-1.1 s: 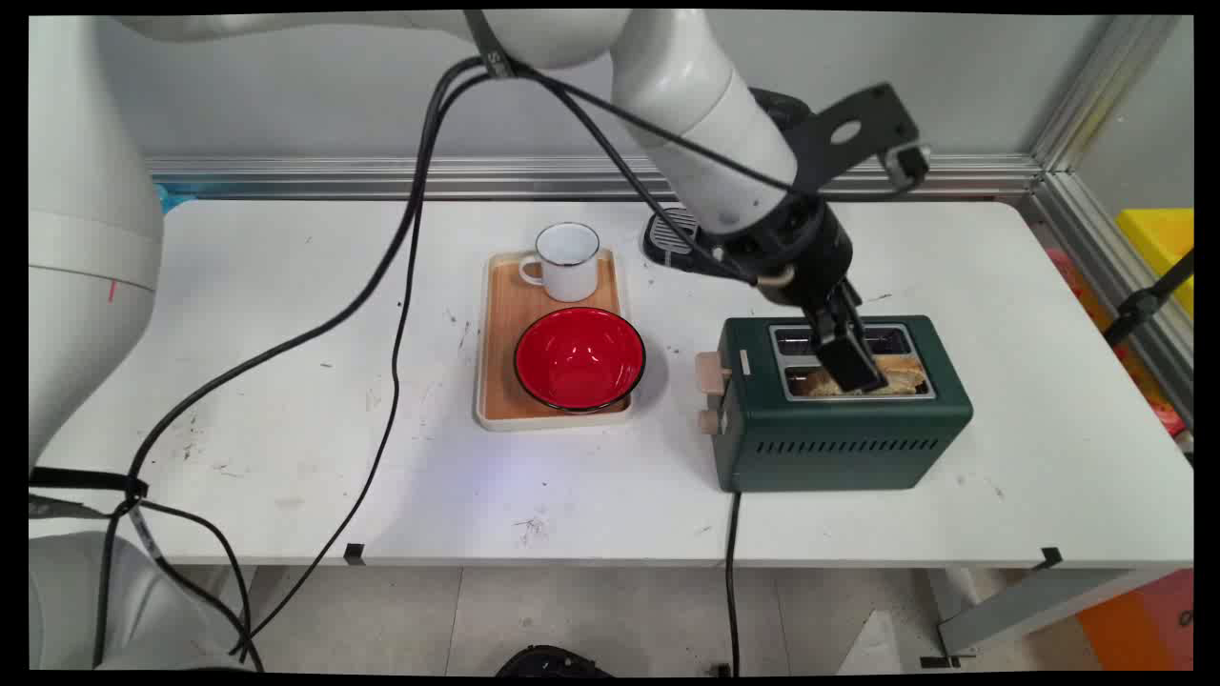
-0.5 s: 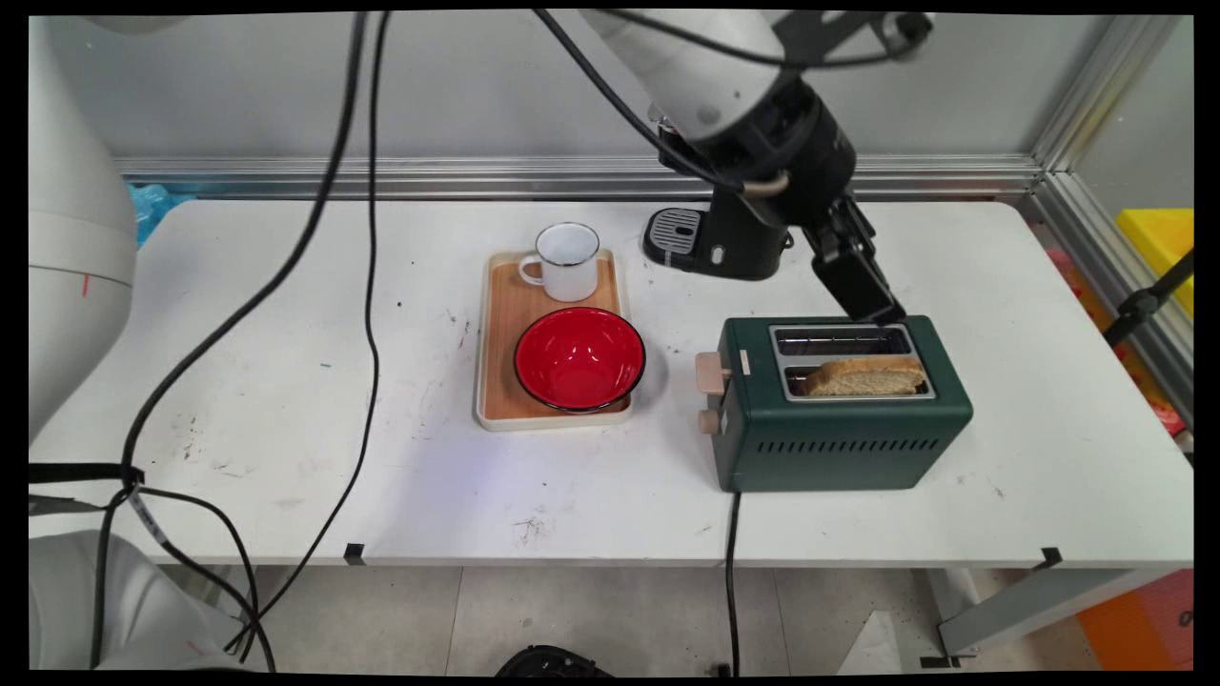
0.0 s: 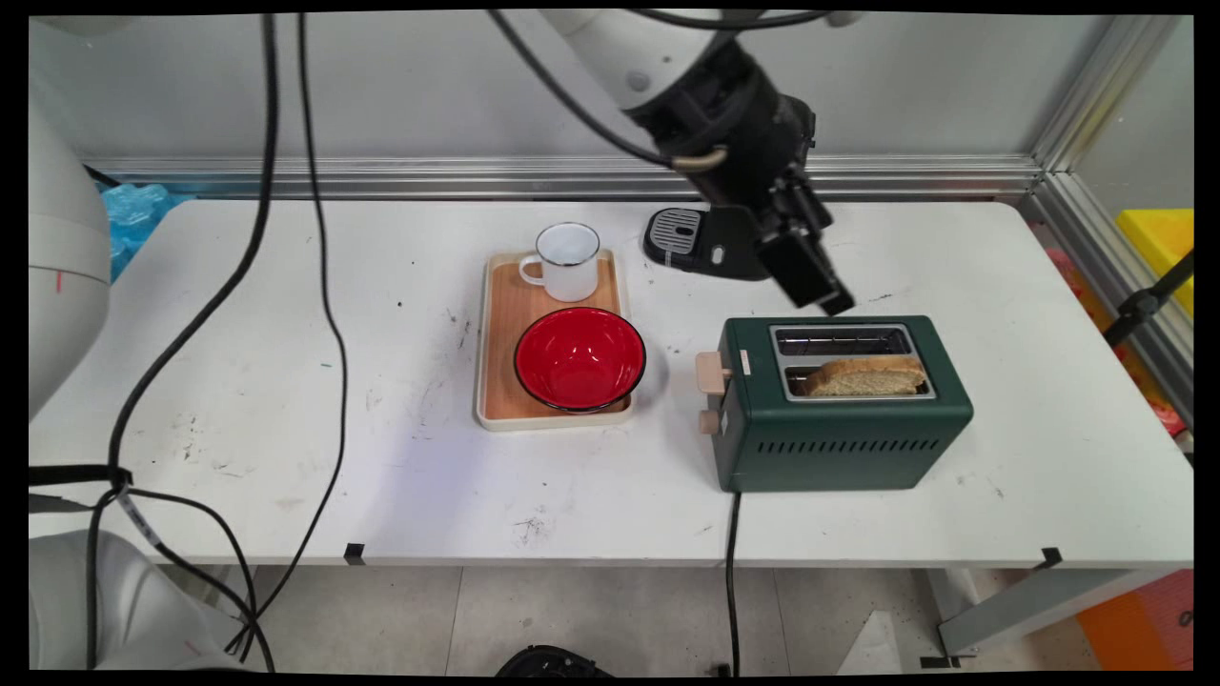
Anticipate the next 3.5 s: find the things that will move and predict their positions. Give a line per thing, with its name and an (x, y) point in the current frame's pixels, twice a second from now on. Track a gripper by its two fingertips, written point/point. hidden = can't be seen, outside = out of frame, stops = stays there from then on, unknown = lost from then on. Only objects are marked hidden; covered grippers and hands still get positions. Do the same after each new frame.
black robot gripper: (820, 305)/(844, 311) (724, 321)/(750, 328) (694, 326)/(711, 324) (701, 346)/(713, 340) (710, 354)/(720, 346) (713, 365)/(722, 358) (710, 378)/(719, 370) (706, 390)/(716, 382)

